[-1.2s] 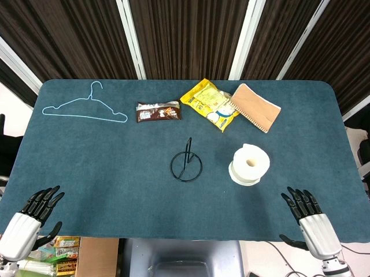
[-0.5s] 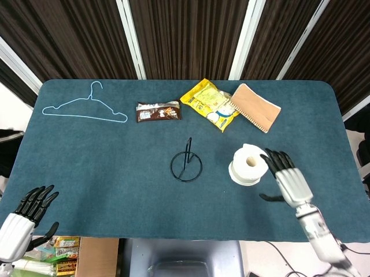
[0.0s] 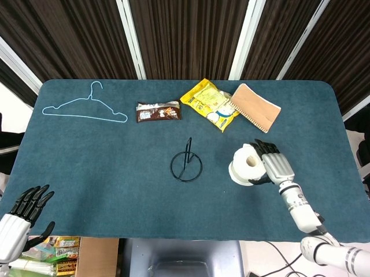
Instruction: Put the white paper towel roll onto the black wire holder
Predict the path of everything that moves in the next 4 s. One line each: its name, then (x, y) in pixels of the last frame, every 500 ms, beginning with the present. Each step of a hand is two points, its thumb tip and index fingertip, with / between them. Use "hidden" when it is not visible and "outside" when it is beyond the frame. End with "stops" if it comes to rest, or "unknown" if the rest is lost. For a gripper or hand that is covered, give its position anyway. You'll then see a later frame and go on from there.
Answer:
white paper towel roll: (249, 165) (248, 166) (247, 158) (232, 139) (205, 134) (193, 139) (190, 147) (188, 157) (188, 162)
right robot hand: (249, 181)/(250, 144) (249, 181)/(247, 147) (247, 174)/(250, 137) (232, 160)/(238, 113) (205, 157)/(208, 107) (196, 162)/(195, 114) (196, 162)/(198, 115) (207, 167)/(209, 119) (255, 197)/(259, 153)

